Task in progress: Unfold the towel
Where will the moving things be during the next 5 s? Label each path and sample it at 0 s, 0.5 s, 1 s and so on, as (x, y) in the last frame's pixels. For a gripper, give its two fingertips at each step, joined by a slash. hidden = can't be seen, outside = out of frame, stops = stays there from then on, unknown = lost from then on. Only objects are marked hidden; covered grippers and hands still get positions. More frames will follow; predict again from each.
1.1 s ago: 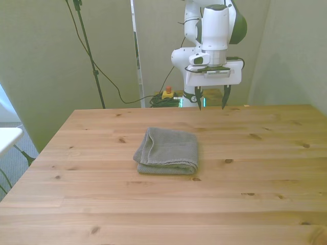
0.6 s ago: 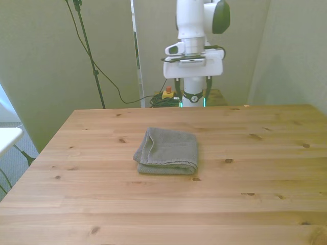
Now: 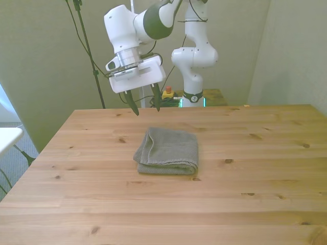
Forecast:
grey towel: (168, 152) (168, 152) (168, 152) (168, 152) (168, 152) (168, 152) (170, 151) (180, 150) (194, 150) (200, 150) (201, 156)
gripper: (139, 113)/(158, 109) (138, 124)/(155, 117) (136, 132)/(154, 126) (147, 137)/(165, 131) (147, 136)/(163, 131) (150, 134)/(157, 132) (154, 130)/(154, 130) (189, 115)/(189, 115) (222, 114)/(222, 114) (234, 119)/(234, 119) (237, 120)/(241, 118)

